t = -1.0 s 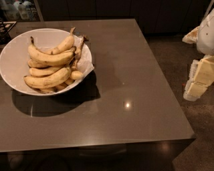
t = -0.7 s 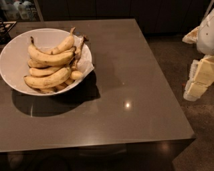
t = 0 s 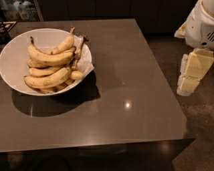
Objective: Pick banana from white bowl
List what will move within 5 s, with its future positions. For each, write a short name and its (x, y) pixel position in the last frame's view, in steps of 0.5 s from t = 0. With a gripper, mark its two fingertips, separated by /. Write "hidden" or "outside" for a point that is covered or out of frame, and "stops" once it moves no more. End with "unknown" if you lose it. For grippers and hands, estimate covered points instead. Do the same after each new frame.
robot gripper: (183, 94)/(176, 35) (172, 89)/(169, 32) (149, 77)/(152, 21) (135, 69)/(139, 13) (117, 66)/(122, 10) (95, 63)/(100, 8) (81, 63)/(84, 8) (59, 64)/(60, 13) (43, 67)/(45, 19) (43, 68)/(49, 26) (42, 70)/(50, 33)

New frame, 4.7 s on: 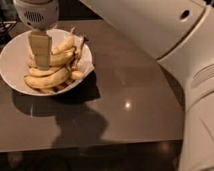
yellow banana: (49, 57) (49, 57) (49, 57) (49, 57) (49, 57) (49, 58) (49, 58) (52, 53) (53, 49) (55, 47) (58, 49)
robot gripper: (43, 68)/(51, 28) (41, 70)/(50, 35) (39, 72)/(49, 41) (42, 74)/(53, 47) (48, 75)/(56, 53) (50, 71)/(56, 55) (50, 70)/(56, 55) (52, 63)/(55, 50) (54, 60)/(58, 46) (58, 58)/(61, 44) (61, 62)/(64, 47)

